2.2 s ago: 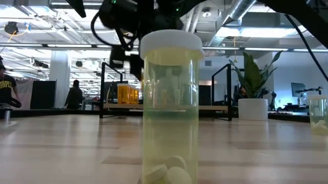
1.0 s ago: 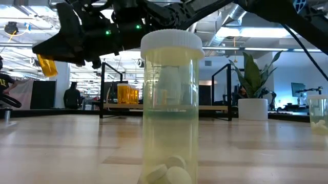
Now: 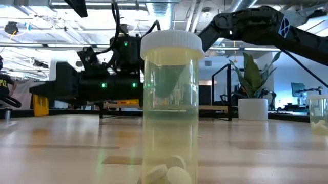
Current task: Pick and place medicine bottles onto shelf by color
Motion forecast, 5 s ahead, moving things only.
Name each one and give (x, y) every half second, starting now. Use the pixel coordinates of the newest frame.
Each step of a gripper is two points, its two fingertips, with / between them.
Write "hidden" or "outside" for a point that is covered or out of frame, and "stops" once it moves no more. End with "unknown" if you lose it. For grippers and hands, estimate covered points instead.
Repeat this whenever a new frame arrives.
orange pill bottle: (40, 101) (39, 106) (45, 107) stops
robot's left gripper: (83, 18)/(86, 18) (83, 18)/(86, 18) (83, 18)/(86, 18) (82, 19)/(85, 18) (81, 19)/(83, 18) (73, 18)/(72, 9) (53, 61)/(51, 54) (48, 68)/(36, 63) (54, 86)/(42, 87) (55, 91)/(43, 92) (54, 95)/(43, 97)
robot's right gripper: (31, 87)/(38, 89) (30, 96)/(38, 98) (29, 108)/(40, 110) (33, 112)/(46, 115) (79, 94)/(86, 98) (146, 37)/(147, 46) outside/(212, 5) outside outside (282, 25)/(285, 29) (290, 28)/(294, 33)

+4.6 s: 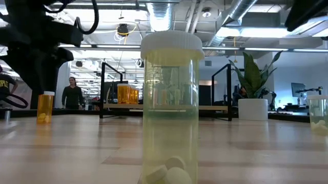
orange pill bottle: (45, 107) (45, 107) (45, 107) (44, 107) (68, 91) (124, 54) (150, 69) (160, 79) (164, 88) (165, 93) (165, 94)
robot's left gripper: (52, 94)/(41, 95) (56, 95)/(44, 96) (46, 105)/(33, 106) (49, 104)/(40, 105) (62, 91)/(56, 91) (123, 52)/(123, 50) (155, 69)/(154, 69) (160, 85)/(159, 85) (164, 82)/(163, 83) (165, 82)/(165, 82) (162, 93)/(161, 94)
robot's right gripper: (285, 27)/(288, 31) (290, 28)/(294, 33) (290, 28)/(293, 33) (290, 28)/(293, 33) (291, 28)/(293, 32) (288, 31)/(289, 34) (283, 34)/(286, 36) (273, 35)/(280, 38) (270, 21)/(274, 30) (271, 31)/(272, 42) (275, 51)/(276, 59)

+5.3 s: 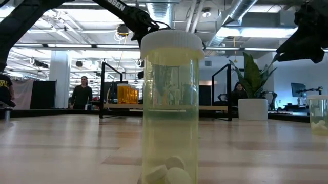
robot's left gripper: (162, 94)/(160, 96) (164, 92)/(162, 93) (161, 93)/(160, 94) (162, 93)/(162, 93) (163, 92)/(162, 93) (161, 94)/(160, 94) (161, 97)/(160, 97) (163, 96)/(162, 97) (166, 89)/(166, 90) (178, 64)/(177, 60) (191, 25)/(194, 18)

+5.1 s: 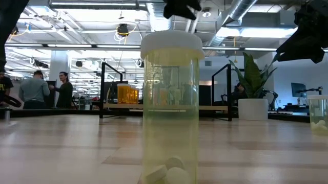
pale yellow pill bottle: (319, 115) (319, 115) (319, 115) (319, 115) (319, 115) (319, 115) (319, 115) (319, 115) (314, 102) (228, 68) (203, 84)
robot's left gripper: (195, 19)/(199, 11) (190, 5)/outside outside outside outside outside outside outside outside outside outside
robot's right gripper: (275, 51)/(276, 59) (270, 47)/(273, 56) (275, 0)/(273, 23) outside/(284, 16) (310, 60)/(305, 69) (310, 83)/(302, 87) outside/(313, 102) (325, 118)/(312, 113) (317, 107)/(311, 105) (226, 64)/(226, 68) (197, 81)/(201, 83)

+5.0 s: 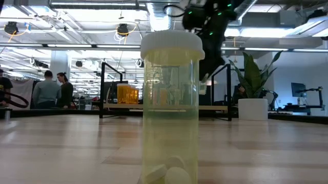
pale yellow pill bottle: (203, 84) (181, 90) (177, 94) stops
robot's left gripper: outside (129, 3)/outside (130, 7)/(135, 3) (130, 8)/(135, 4) (130, 8)/(135, 4) (130, 8)/(135, 4) (130, 8)/(135, 5) (130, 8)/(135, 5) (130, 8)/(135, 4) (128, 5)/(135, 0) outside
robot's right gripper: (197, 81)/(201, 83) (177, 82)/(181, 83) (175, 88)/(179, 89) (174, 89)/(178, 90) (174, 94)/(178, 95) (174, 95)/(178, 95) (174, 95)/(179, 95) (174, 94)/(181, 95) (197, 79)/(202, 80) (212, 28)/(213, 35) outside

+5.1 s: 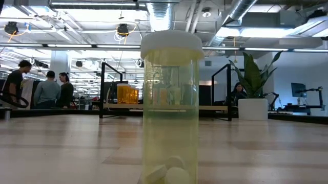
robot's left gripper: (136, 0)/outside outside outside outside outside outside outside outside outside outside outside
robot's right gripper: outside outside outside outside outside outside outside outside (233, 12)/(237, 23) (183, 68)/(188, 72) (185, 99)/(188, 99)

